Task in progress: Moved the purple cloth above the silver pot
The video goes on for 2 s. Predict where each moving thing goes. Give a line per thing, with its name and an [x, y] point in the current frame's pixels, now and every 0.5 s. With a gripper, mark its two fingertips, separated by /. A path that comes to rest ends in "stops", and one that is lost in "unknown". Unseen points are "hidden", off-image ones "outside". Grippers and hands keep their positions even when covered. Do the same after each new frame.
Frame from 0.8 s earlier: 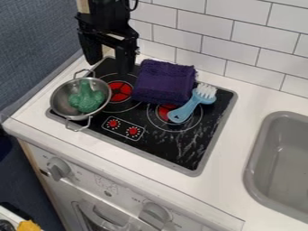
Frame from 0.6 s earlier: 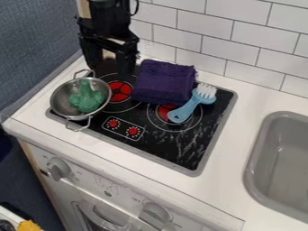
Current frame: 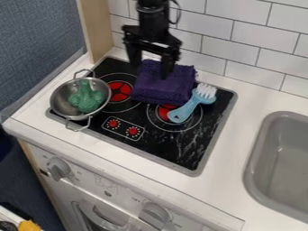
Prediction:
purple cloth: [165, 82] [164, 83] [163, 83] [131, 74] [117, 71]
black robot gripper: [136, 68]/[164, 79] [149, 70]/[175, 82] [148, 81]/[172, 90] [115, 70]/[137, 80] [102, 65]/[122, 75]

